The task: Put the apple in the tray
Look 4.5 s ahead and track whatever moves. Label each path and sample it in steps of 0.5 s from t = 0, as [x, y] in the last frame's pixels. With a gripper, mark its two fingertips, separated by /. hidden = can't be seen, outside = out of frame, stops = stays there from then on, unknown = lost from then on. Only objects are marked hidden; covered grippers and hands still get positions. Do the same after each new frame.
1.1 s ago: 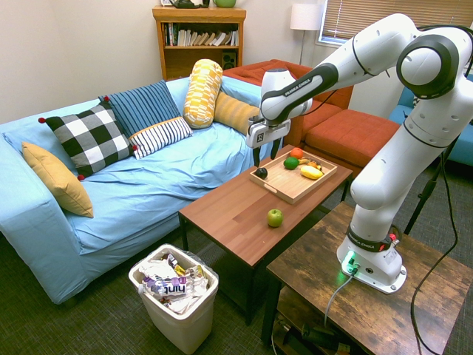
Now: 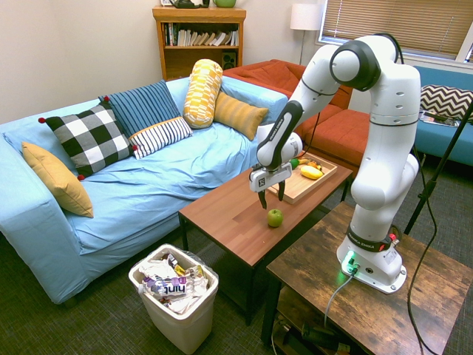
green apple: [275, 217] [275, 217] [275, 217] [274, 215] [278, 192] [288, 165] [292, 163] [291, 171] [290, 176] [290, 176]
robot gripper: [265, 209]/[281, 200] [266, 218]/[282, 210] [268, 223]/[284, 215] [268, 221]/[283, 214] [272, 198]/[286, 191] [281, 170]/[295, 164] [286, 168]/[300, 162] [286, 176]/[299, 171] [284, 180]/[298, 176] [283, 179]/[298, 175]

